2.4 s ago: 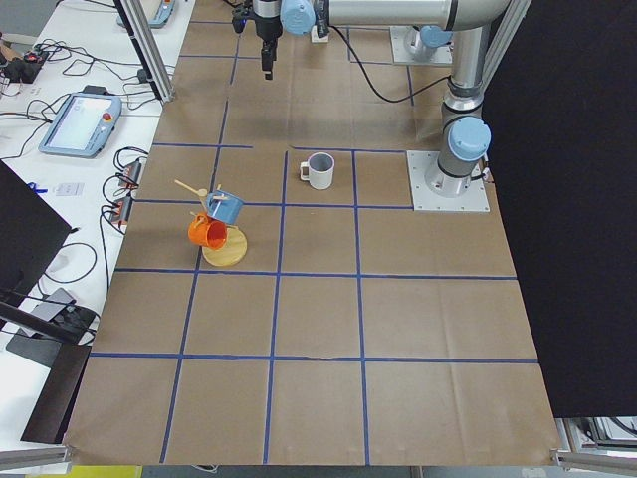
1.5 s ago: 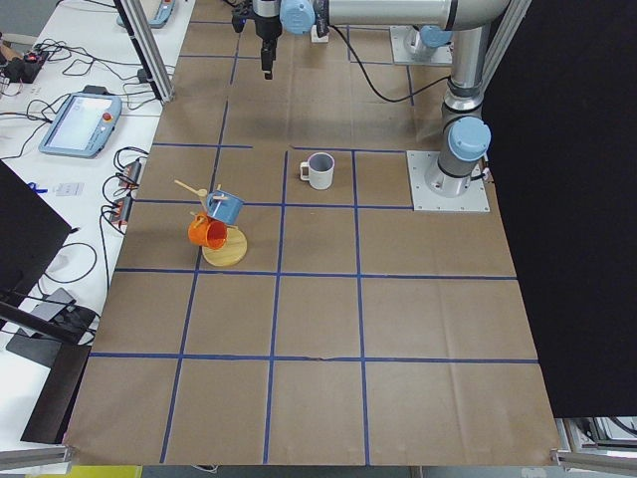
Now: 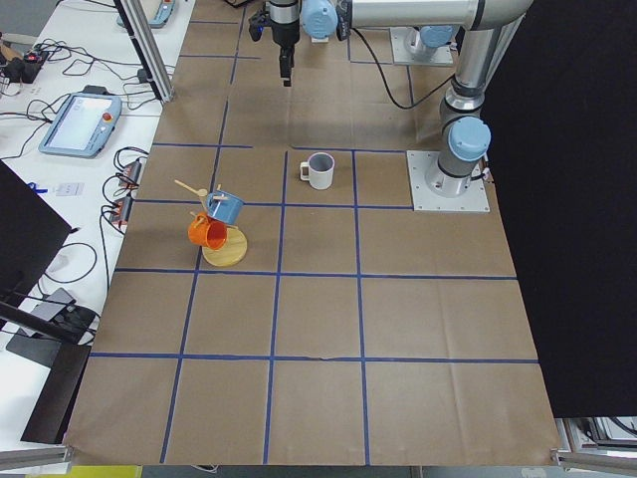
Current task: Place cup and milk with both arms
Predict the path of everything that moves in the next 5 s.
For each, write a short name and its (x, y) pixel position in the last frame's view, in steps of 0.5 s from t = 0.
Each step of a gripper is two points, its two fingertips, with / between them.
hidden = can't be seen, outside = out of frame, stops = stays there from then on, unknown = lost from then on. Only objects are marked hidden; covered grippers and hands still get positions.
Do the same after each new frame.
white mug: (320, 170) (320, 170) (320, 170) (320, 170) (320, 170) (320, 171) (320, 171) (319, 171) (305, 157) (281, 133) (251, 105)
robot's left gripper: (289, 88)/(292, 70) (300, 103)/(305, 84) (311, 140)/(315, 119) (317, 174)/(320, 153) (321, 181)/(323, 161) (323, 184)/(324, 165) (325, 182)/(325, 173) (323, 177)/(323, 176) (310, 167)/(310, 166) (283, 135)/(283, 134) (248, 107)/(248, 106)

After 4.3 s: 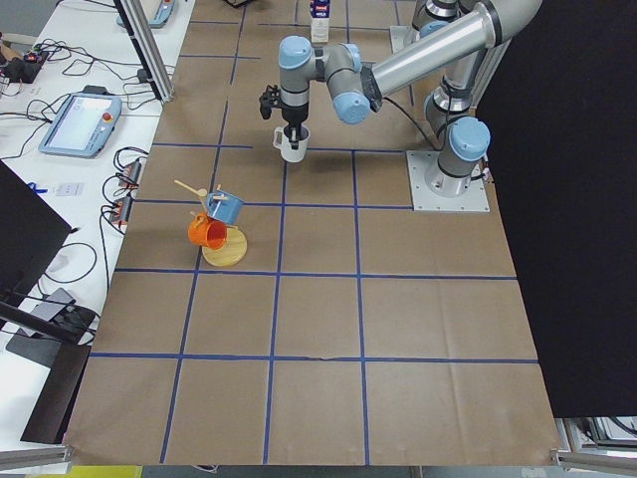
white mug: (293, 143) (262, 115) (241, 96) (242, 93) (245, 93) (248, 96) stops
robot's left gripper: (295, 148)/(295, 147) (258, 115)/(259, 115) (238, 97)/(239, 96) (241, 95)/(241, 94) (250, 98)/(251, 97) (252, 100)/(252, 99) (247, 98)/(248, 87) (254, 67)/(257, 50) (294, 62)/(297, 44) (305, 79)/(306, 60) (305, 81)/(306, 62)

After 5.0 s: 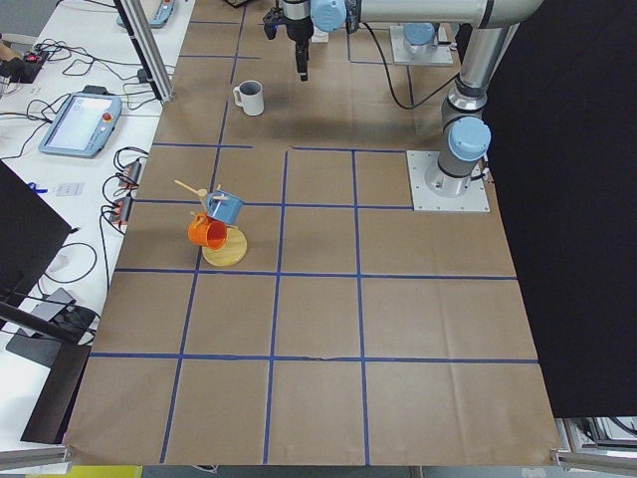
blue and white milk carton: (320, 20) (320, 20) (319, 20) (319, 18) (306, 13) (289, 11) (265, 20) (258, 39) (251, 58) (249, 66) (250, 67)
robot's left gripper: (305, 81)/(306, 62) (306, 81)/(307, 62) (308, 82)/(309, 63) (307, 81)/(308, 63) (305, 90)/(306, 76) stops
robot's right gripper: outside outside (322, 2)/outside (321, 1)/outside outside outside outside (240, 36)/(241, 29) (246, 56)/(247, 49) (243, 56)/(246, 42) (245, 36)/(247, 21)

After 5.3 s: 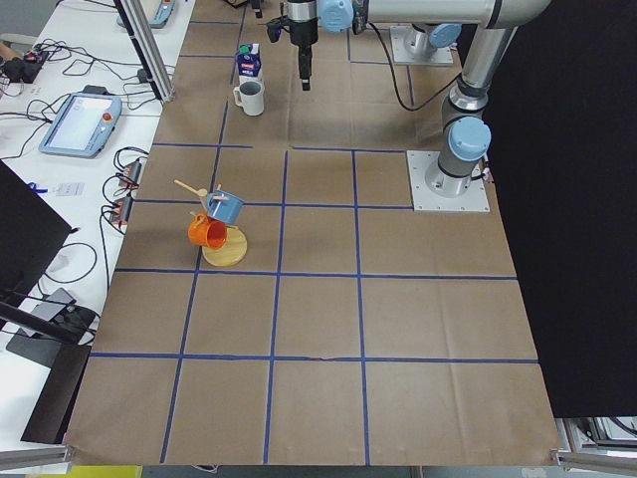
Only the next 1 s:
robot's right gripper: (261, 17)/(263, 2) outside outside

